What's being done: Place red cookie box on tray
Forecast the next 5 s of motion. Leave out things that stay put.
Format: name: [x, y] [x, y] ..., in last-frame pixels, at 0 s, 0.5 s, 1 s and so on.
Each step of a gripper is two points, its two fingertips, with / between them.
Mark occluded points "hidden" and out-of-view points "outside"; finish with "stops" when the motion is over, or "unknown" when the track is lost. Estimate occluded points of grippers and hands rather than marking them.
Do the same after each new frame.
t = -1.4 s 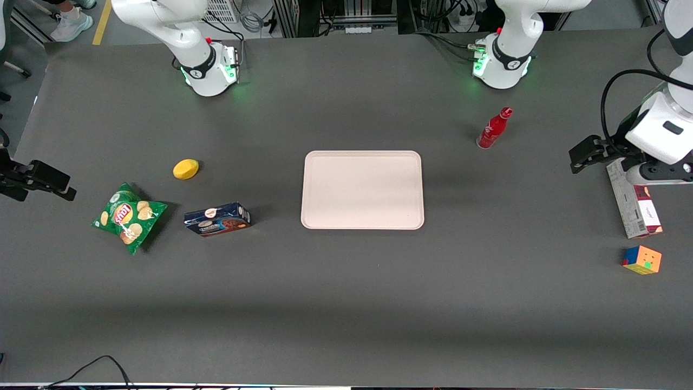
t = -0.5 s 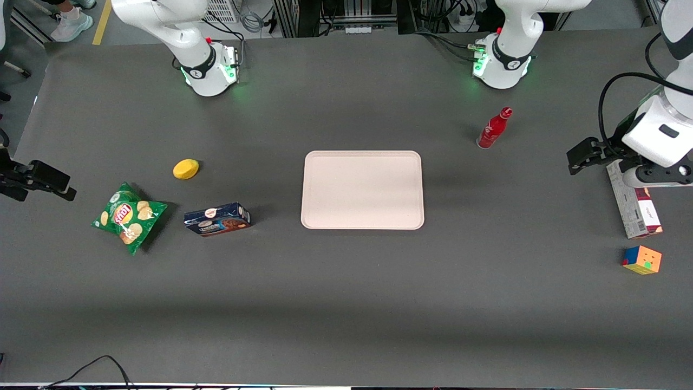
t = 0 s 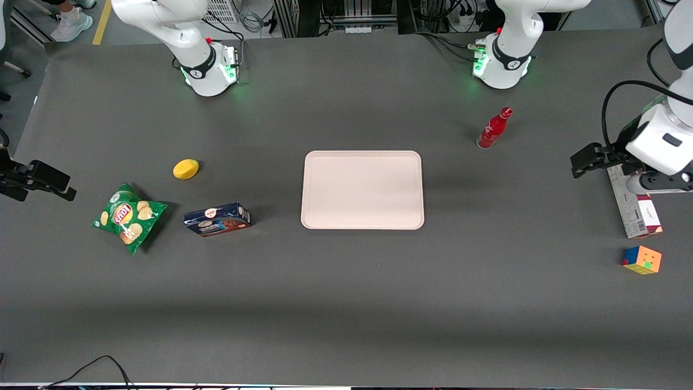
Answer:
red cookie box: [635, 196] [635, 196] [635, 196] [635, 196] [635, 196] [635, 196] [635, 196] [635, 198] [662, 199] [684, 183] [682, 161]
gripper: [575, 174]/[621, 171] [632, 177]/[680, 176] [662, 178]/outside [656, 171]/outside [636, 178]/[670, 178] [624, 186]/[655, 184] [615, 192]/[645, 190] [619, 194]/[630, 194] [644, 201]/[652, 201] outside outside

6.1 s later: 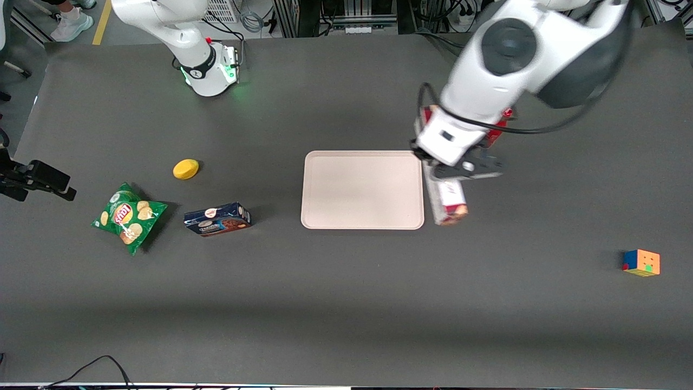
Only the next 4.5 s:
red cookie box: [443, 166] [423, 173] [404, 180] [400, 188] stops
gripper: [428, 161]/[439, 160] [386, 158]/[395, 158] [393, 173]/[401, 172] [391, 183]/[399, 183] [389, 186]/[403, 184] [380, 184]/[408, 181] [379, 178]/[410, 175] [422, 163]/[462, 164] [547, 164]/[597, 167] [577, 177]/[621, 180]

